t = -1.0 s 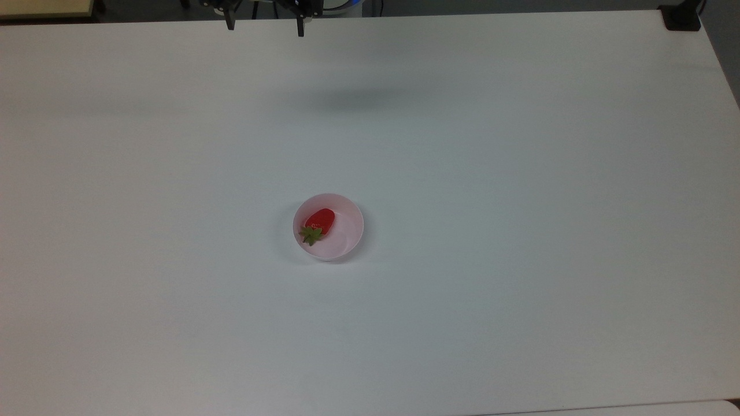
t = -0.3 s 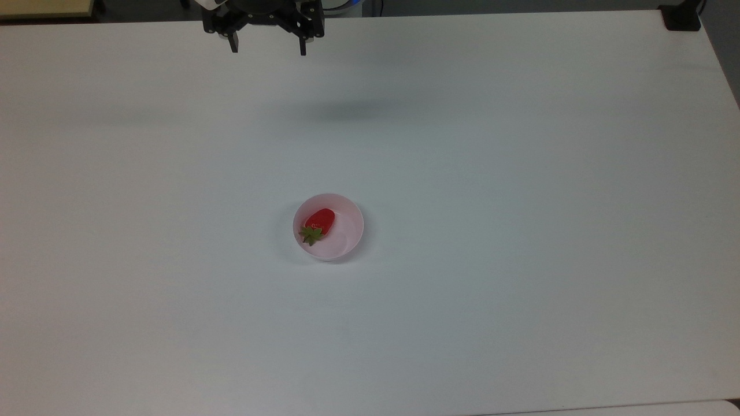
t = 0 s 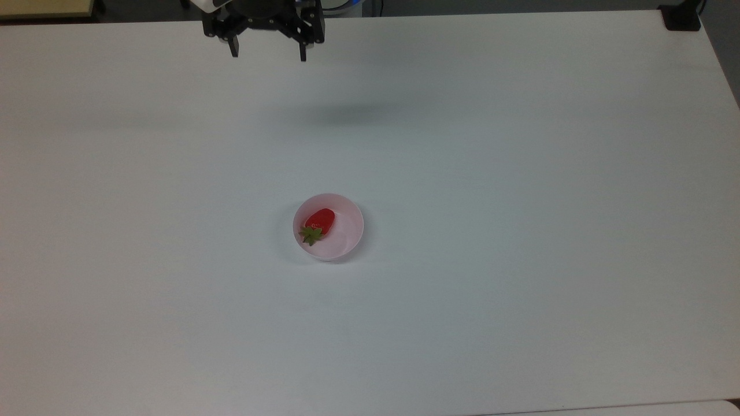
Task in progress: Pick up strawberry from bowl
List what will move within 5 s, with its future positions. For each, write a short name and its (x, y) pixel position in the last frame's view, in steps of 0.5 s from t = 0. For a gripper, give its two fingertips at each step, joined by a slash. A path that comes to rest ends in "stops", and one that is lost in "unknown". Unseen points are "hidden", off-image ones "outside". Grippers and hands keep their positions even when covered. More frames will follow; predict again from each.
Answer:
red toy strawberry: (317, 226) (317, 226) (317, 226) (317, 226) (317, 226) (320, 227) (327, 229) (330, 225) (289, 215) (223, 212) (192, 224)
gripper: (238, 53)/(300, 58) (270, 113)/(327, 125) (291, 169)/(336, 187) (299, 200)/(336, 218) (303, 214)/(336, 231) (308, 223)/(341, 240) (319, 230)/(341, 240) (319, 231)/(342, 241) (294, 206)/(319, 214) (210, 216)/(234, 223) (181, 225)/(205, 233)

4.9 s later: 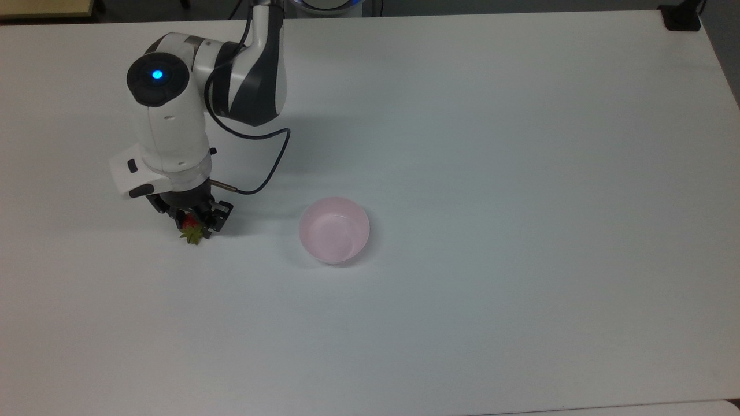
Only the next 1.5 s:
gripper: (184, 226)/(207, 233) (160, 217)/(204, 233) (190, 146)/(246, 162) (267, 38)/(330, 48)

